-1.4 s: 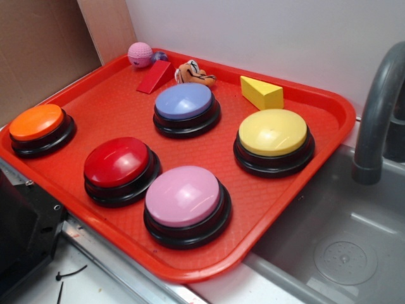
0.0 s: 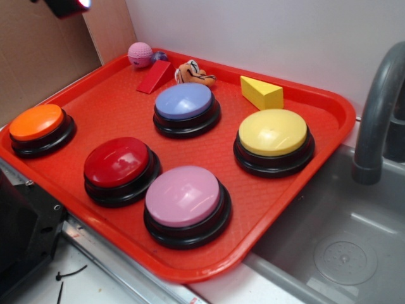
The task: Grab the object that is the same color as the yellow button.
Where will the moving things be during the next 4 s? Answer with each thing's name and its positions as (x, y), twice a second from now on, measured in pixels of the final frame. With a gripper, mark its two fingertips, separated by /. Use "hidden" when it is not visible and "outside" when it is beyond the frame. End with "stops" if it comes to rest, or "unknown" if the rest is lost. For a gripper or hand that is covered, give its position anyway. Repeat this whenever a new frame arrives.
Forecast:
yellow wedge block: (262, 93) (262, 93) (262, 93) (262, 93) (262, 93) (264, 94) (266, 94) (250, 71) hidden
robot's right gripper: (91, 11)/outside (171, 55)/(219, 25) (213, 75)/(258, 47) (227, 91)/(270, 67) (235, 99)/(279, 79) (241, 107)/(283, 89) (253, 105)/(283, 95) (231, 65)/(264, 59) (137, 3)/outside

